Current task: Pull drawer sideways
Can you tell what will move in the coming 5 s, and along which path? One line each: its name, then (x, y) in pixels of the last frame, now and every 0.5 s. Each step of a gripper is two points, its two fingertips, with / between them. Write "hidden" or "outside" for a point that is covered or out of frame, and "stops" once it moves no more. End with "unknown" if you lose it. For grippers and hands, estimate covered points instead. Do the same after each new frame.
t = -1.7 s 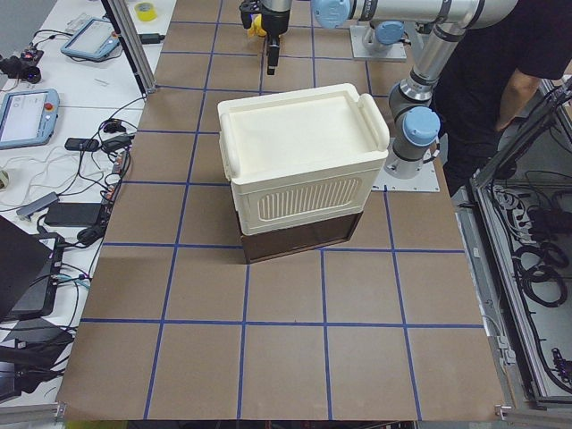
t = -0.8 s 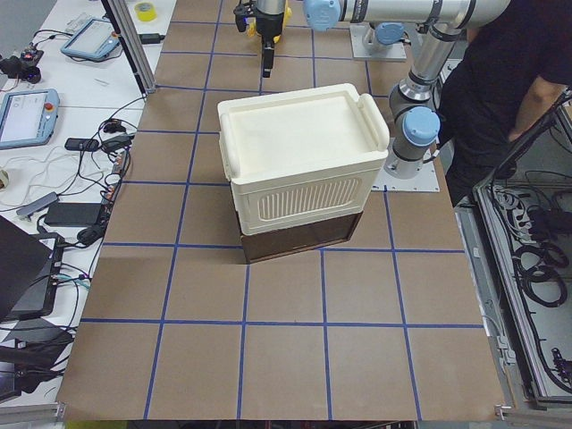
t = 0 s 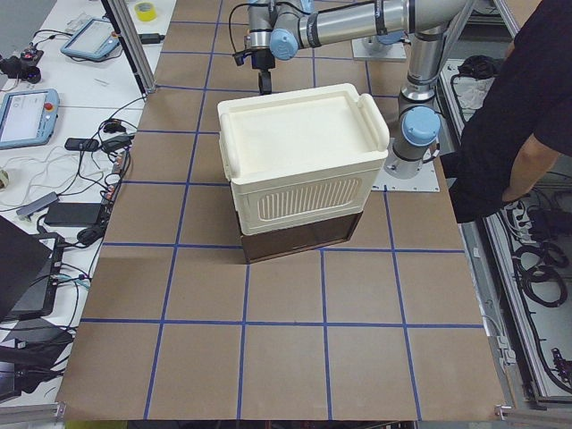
black robot gripper: (265, 105)/(265, 99) (266, 120)/(265, 114) (267, 135)/(266, 129) (265, 141)/(265, 135) (264, 146)/(263, 140) (263, 151)/(263, 145) (263, 155)/(263, 148) stops

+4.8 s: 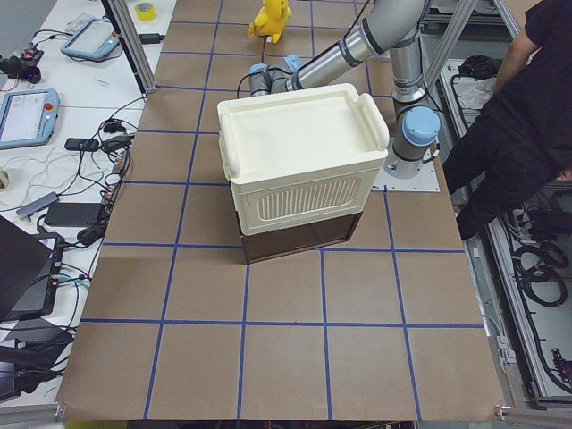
black robot gripper: (263, 156)/(263, 152) (262, 152)/(262, 149) (260, 149)/(260, 146) (260, 147)/(260, 143) (260, 145)/(260, 142) (260, 144)/(260, 140) (260, 141)/(260, 137) (259, 139)/(259, 135) (258, 137)/(258, 133) stops

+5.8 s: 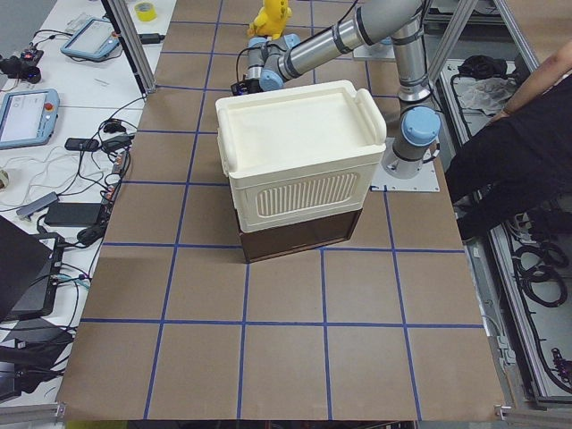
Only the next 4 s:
black robot gripper: (258, 132)/(258, 128) (258, 131)/(259, 126) (258, 123)/(259, 117) (257, 101)/(260, 94) (259, 84)/(263, 78) (267, 79)/(269, 73) (274, 73)/(275, 68) stops

